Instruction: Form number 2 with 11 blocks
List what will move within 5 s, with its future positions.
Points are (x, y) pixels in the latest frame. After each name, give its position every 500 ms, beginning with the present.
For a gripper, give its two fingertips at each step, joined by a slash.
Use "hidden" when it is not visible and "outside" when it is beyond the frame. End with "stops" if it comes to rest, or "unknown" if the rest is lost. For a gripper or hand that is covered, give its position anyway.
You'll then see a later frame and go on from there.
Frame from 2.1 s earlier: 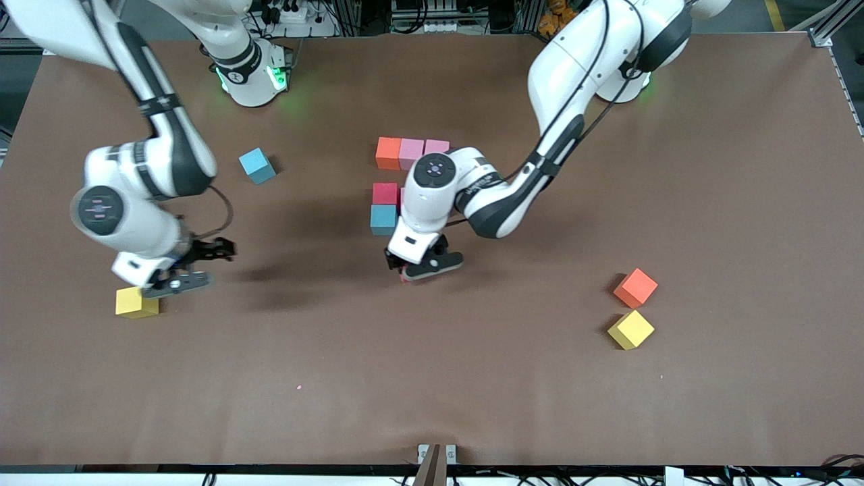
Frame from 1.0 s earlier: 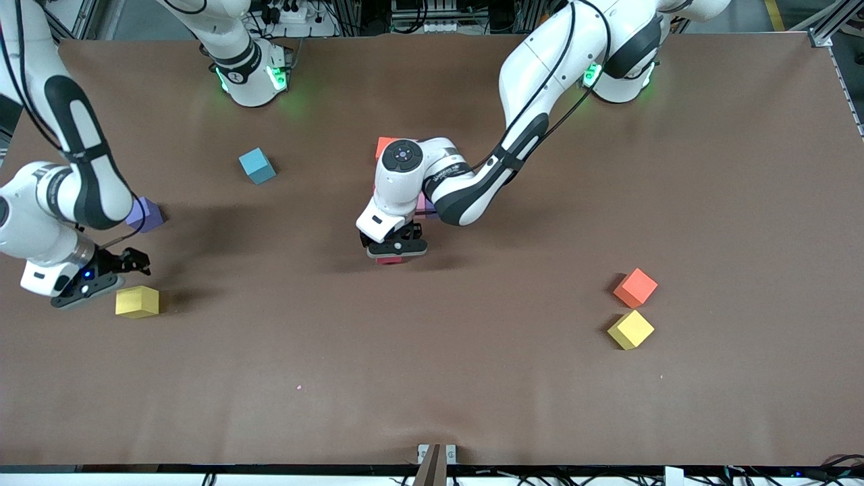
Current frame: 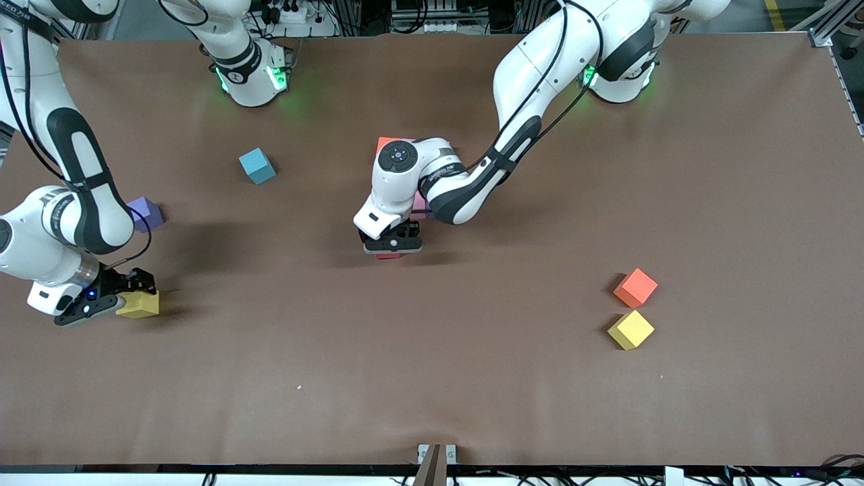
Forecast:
yellow block: (138, 302) (148, 306) (179, 292) (241, 281) (325, 270) (402, 255) (431, 254) (434, 246) (430, 246) (424, 245) (420, 242)
robot's left gripper: (374, 247)/(396, 246) (367, 246)/(401, 245) (364, 254)/(401, 251) (431, 292)/(468, 277) (528, 334)/(557, 306) (601, 353)/(623, 318) (620, 345)/(638, 310) (637, 344)/(655, 310) (636, 355)/(653, 323) (628, 352)/(646, 321) (624, 349)/(641, 320)
robot's right gripper: (119, 304)/(152, 291) (134, 307)/(155, 299) (160, 287)/(179, 280) (219, 282)/(239, 278) (315, 268)/(336, 266) (393, 251)/(414, 243) (417, 253)/(434, 239) (431, 245)/(441, 228) (420, 258)/(424, 239) (419, 252)/(420, 233) (417, 250)/(415, 231)

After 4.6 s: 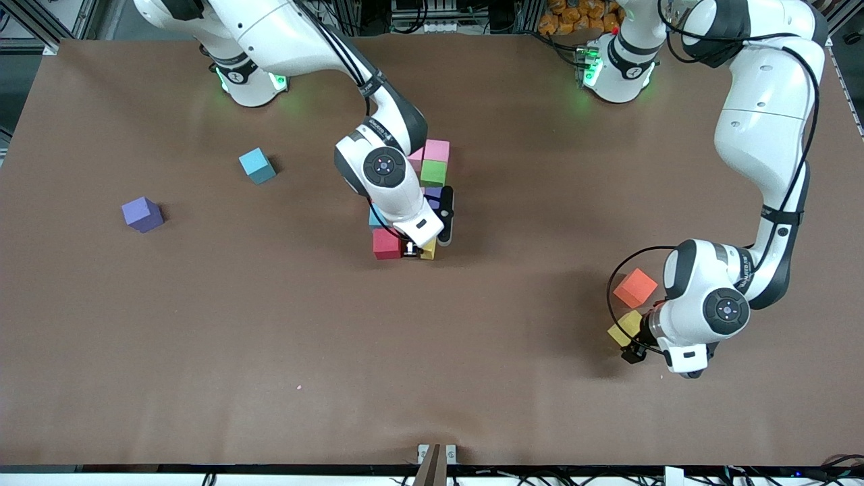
yellow block: (628, 329) (627, 329) (627, 329) (626, 329) (626, 329) (626, 329) (624, 329) (611, 326) (595, 320) (562, 301) (516, 277)
robot's left gripper: (627, 352)/(645, 321) (624, 348)/(640, 321) (625, 345)/(637, 326) (626, 347)/(638, 327) (626, 347)/(637, 327) (626, 347)/(637, 327) (624, 347)/(635, 327) (621, 347)/(633, 327) (595, 337)/(604, 316) (564, 317)/(571, 294) (515, 291)/(516, 269)
robot's right gripper: (419, 251)/(420, 232) (417, 250)/(415, 231) (411, 245)/(409, 226) (411, 245)/(409, 227) (409, 247)/(407, 228) (408, 249)/(407, 230) (408, 253)/(407, 231) (408, 256)/(406, 228) (409, 254)/(406, 221) (403, 250)/(400, 215) (337, 281)/(344, 244)

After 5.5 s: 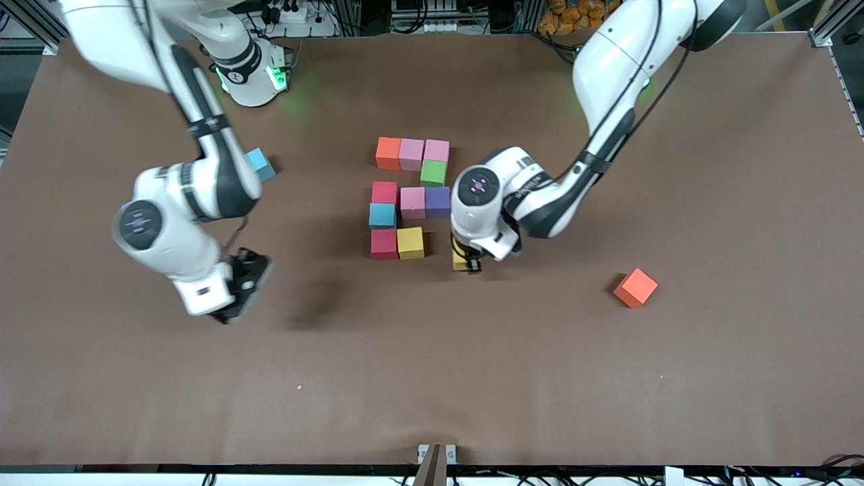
yellow block: (464, 255) (443, 244) (437, 243) (436, 244) (435, 244) (432, 245) (431, 246) stops
robot's left gripper: (471, 267)/(468, 245) (445, 250)/(443, 229) (441, 254)/(438, 234) (440, 257)/(437, 237) (439, 258)/(436, 237) (437, 258)/(434, 237) (435, 259)/(433, 238) (436, 269)/(434, 237) (463, 280)/(462, 245) (535, 304)/(535, 263) (590, 292)/(597, 248)
robot's right gripper: (242, 313)/(263, 277) (170, 299)/(191, 265) (138, 264)/(161, 237) (128, 246)/(152, 222) (106, 241)/(135, 219) (80, 240)/(114, 216) (82, 235)/(116, 212) (101, 226)/(134, 207) (116, 222)/(147, 204) (121, 224)/(151, 207) (130, 223)/(149, 212)

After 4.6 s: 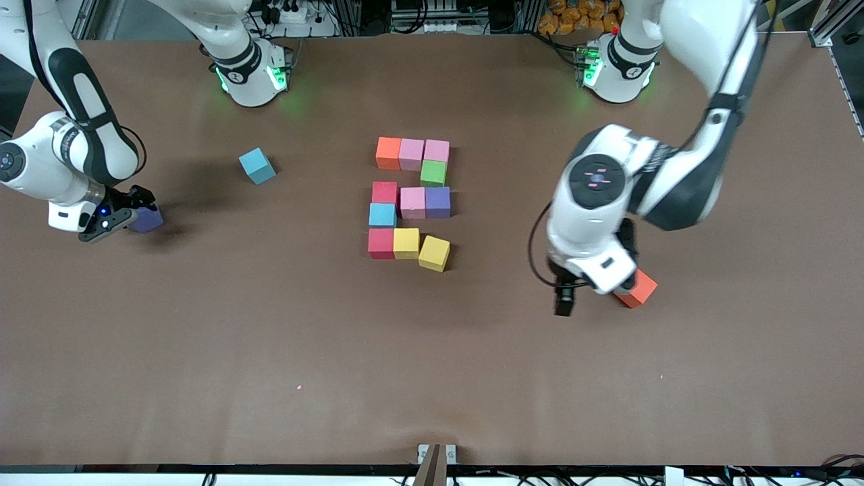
robot's left gripper: (558, 307)/(559, 265) (596, 278)/(608, 236) (617, 230)/(642, 194) (658, 219)/(698, 195) (691, 189)/(746, 181) (720, 172)/(779, 168) (717, 169)/(776, 166) (722, 170)/(780, 166) stops
robot's right gripper: (124, 224)/(152, 207) (130, 224)/(148, 214) (134, 228)/(153, 217) (136, 230)/(155, 219) (127, 234)/(158, 217) (98, 221)/(137, 208) (89, 207)/(134, 200) (89, 206)/(134, 199) (89, 206)/(134, 199) (90, 205)/(135, 198) (80, 197)/(127, 193)

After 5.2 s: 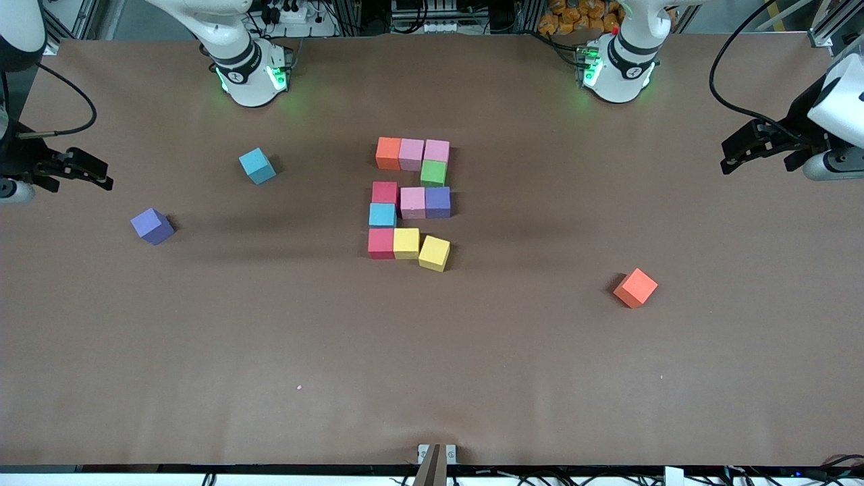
robot's right gripper: (61, 188)/(110, 186) (64, 179)/(113, 179) (48, 146)/(101, 148) (58, 145)/(111, 146) (63, 145)/(115, 145) (63, 145)/(115, 146) (60, 149)/(112, 150) (59, 152)/(111, 153) (54, 160)/(108, 161) stops

